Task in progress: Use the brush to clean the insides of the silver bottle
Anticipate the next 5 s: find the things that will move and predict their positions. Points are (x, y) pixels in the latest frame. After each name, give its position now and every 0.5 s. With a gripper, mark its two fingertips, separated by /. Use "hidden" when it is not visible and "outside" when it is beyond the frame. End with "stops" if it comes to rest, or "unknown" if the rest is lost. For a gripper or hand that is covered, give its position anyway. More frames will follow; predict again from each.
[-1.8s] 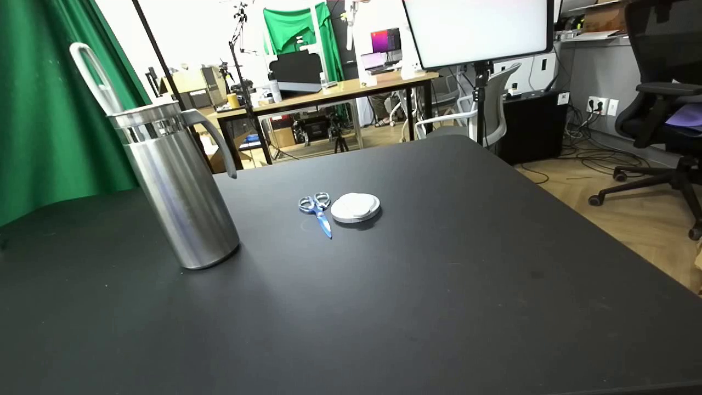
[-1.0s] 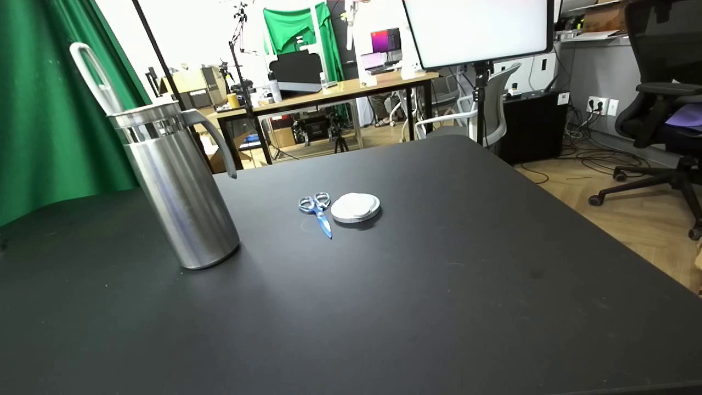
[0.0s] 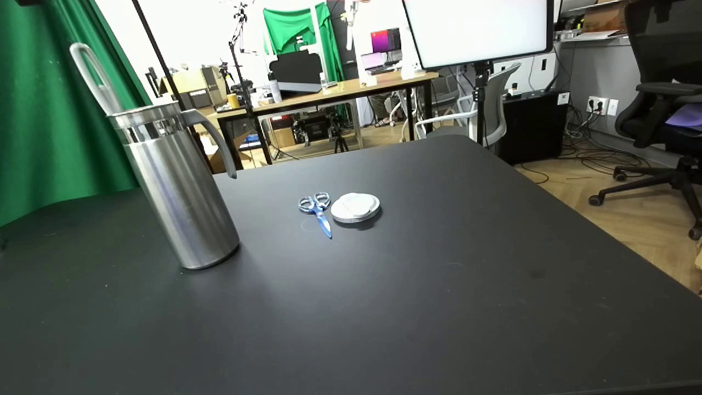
silver bottle: (178, 185) (178, 185) (178, 185) (178, 185) (178, 185) (175, 186) (168, 187) (162, 188) (152, 190) (139, 192) (135, 193)
white bottle brush: (138, 146) (138, 146) (138, 146) (138, 145) (112, 110) (91, 88) (103, 113) (115, 139) (99, 124) (69, 89) (65, 87)
black robot gripper: (46, 0)/(30, 3) (75, 29)/(59, 44) (89, 57)/(75, 72) (84, 69)/(75, 76) outside outside outside (58, 64)/(48, 65) outside outside (5, 1)/(0, 4)

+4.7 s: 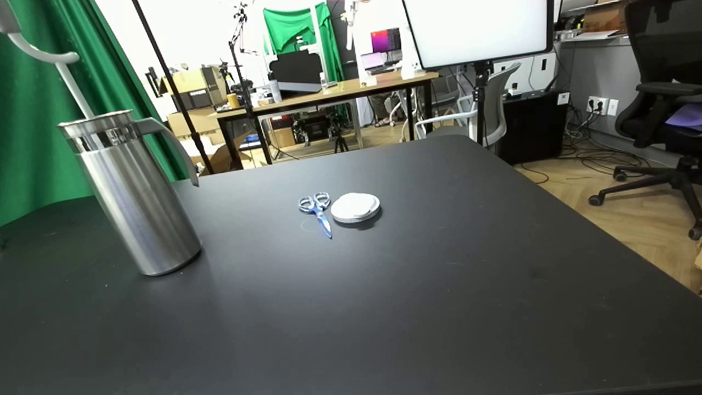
silver bottle: (135, 193) (135, 193) (131, 194) (128, 195) (128, 195) (126, 195) (126, 195) (126, 195) (119, 197) stops
white bottle brush: (56, 72) (73, 102) (101, 148) (102, 148) (75, 99) (69, 89) (90, 125) (107, 155) (69, 108) (48, 82) (80, 124)
black robot gripper: outside (8, 5)/(2, 8) (53, 66)/(40, 66) (57, 66)/(44, 65) (15, 8)/(4, 9) outside outside (71, 76)/(58, 75) (14, 21)/(2, 22) outside outside

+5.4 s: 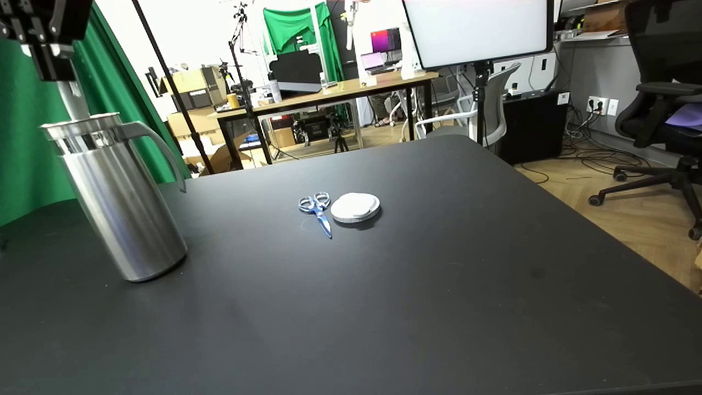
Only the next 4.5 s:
white bottle brush: (105, 158) (90, 145) (44, 91) (60, 110) (72, 125) (56, 105) (39, 85) (35, 85) (53, 121) (71, 158)
black robot gripper: (66, 80)/(52, 79) (45, 68)/(32, 68) outside outside (13, 39)/(1, 41) outside outside outside outside (15, 67)/(3, 68)

